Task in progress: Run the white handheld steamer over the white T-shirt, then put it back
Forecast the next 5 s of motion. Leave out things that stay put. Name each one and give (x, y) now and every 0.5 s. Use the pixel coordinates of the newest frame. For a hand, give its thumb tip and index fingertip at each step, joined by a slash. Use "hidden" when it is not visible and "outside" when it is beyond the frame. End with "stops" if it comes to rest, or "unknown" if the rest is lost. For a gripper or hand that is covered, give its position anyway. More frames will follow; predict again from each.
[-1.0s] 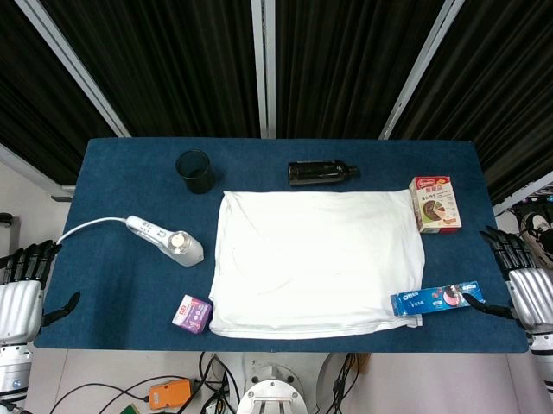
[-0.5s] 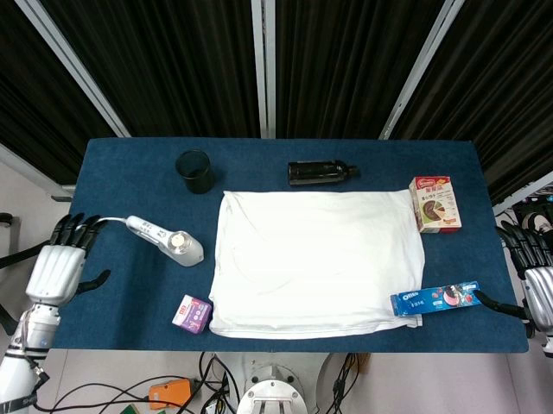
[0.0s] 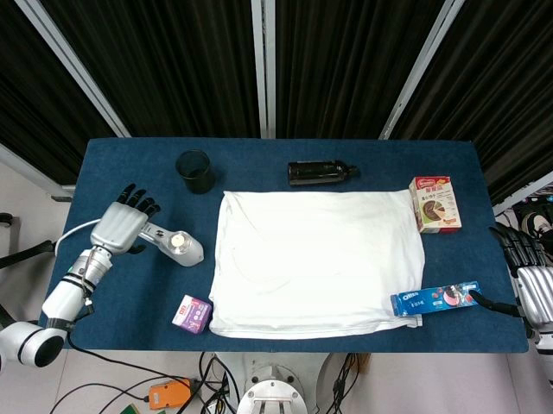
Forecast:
white handheld steamer: (168, 242) (168, 242) (168, 242) (168, 243) (168, 246) (170, 247) (175, 236) (222, 240) (255, 248) (276, 256) (259, 240)
left robot hand: (144, 247)/(160, 208) (152, 252)/(163, 216) (156, 252)/(166, 220) (159, 255)/(169, 225) (161, 258)/(169, 233) (163, 258)/(170, 237) (168, 251)/(170, 226) (213, 255)/(217, 230) (245, 259)/(252, 237) (266, 266)/(276, 249) (251, 253)/(258, 235)
right robot hand: (469, 292)/(489, 228) (465, 290)/(483, 226) (464, 289)/(482, 226) (464, 289)/(481, 226) (466, 289)/(483, 226) (466, 288)/(485, 225) (465, 287)/(483, 223) (446, 297)/(452, 236) (418, 305)/(409, 258) (404, 307)/(388, 268) (404, 305)/(388, 267)

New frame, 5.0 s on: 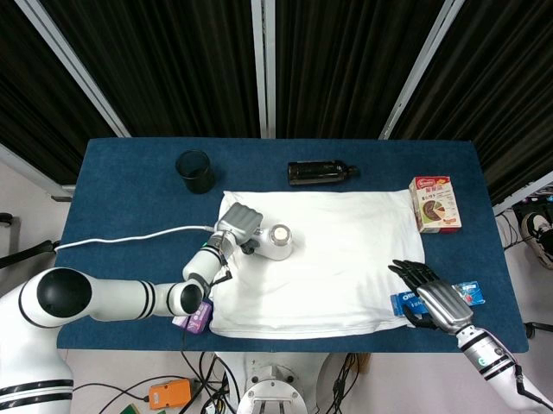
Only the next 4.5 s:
white handheld steamer: (259, 240) (257, 236) (279, 250) (269, 238) (240, 216) (216, 211) (176, 229) (168, 229) stops
left robot hand: (251, 253)/(258, 235) (248, 250)/(251, 227) (272, 262)/(279, 243) (262, 251)/(268, 231) (237, 231)/(238, 212) (211, 227)/(212, 206) (171, 246)/(167, 225) (162, 244)/(156, 213) (138, 247)/(123, 196) (74, 278)/(47, 222)
right robot hand: (404, 305)/(388, 267) (406, 304)/(391, 266) (408, 304)/(393, 265) (409, 303)/(394, 264) (410, 301)/(397, 263) (415, 299)/(403, 259) (425, 295)/(415, 254) (432, 292)/(423, 250) (455, 287)/(456, 239) (474, 298)/(493, 233)

